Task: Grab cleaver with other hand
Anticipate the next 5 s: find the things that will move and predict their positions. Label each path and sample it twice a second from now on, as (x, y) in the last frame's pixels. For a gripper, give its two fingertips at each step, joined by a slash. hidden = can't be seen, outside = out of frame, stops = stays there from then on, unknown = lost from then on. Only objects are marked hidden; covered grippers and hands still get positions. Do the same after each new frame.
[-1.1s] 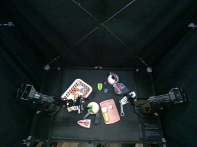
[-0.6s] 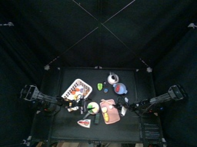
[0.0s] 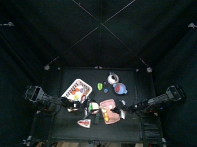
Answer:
robot's left gripper: (97, 102)/(98, 110) (99, 104)/(99, 111) (99, 105)/(99, 109) (99, 106)/(99, 109) (100, 107)/(99, 109) (97, 108)/(97, 110) (96, 108)/(96, 110) (96, 108)/(96, 110) (96, 108)/(96, 110) (97, 108)/(96, 110) (97, 109)/(97, 111)
robot's right gripper: (113, 112)/(113, 111) (112, 113)/(112, 111) (112, 113)/(112, 111) (112, 113)/(112, 111) (112, 115)/(112, 109) (113, 111)/(114, 105) (116, 112)/(119, 107) (125, 109)/(130, 104) (114, 111)/(115, 104) (111, 113)/(112, 107) (110, 112)/(110, 107)

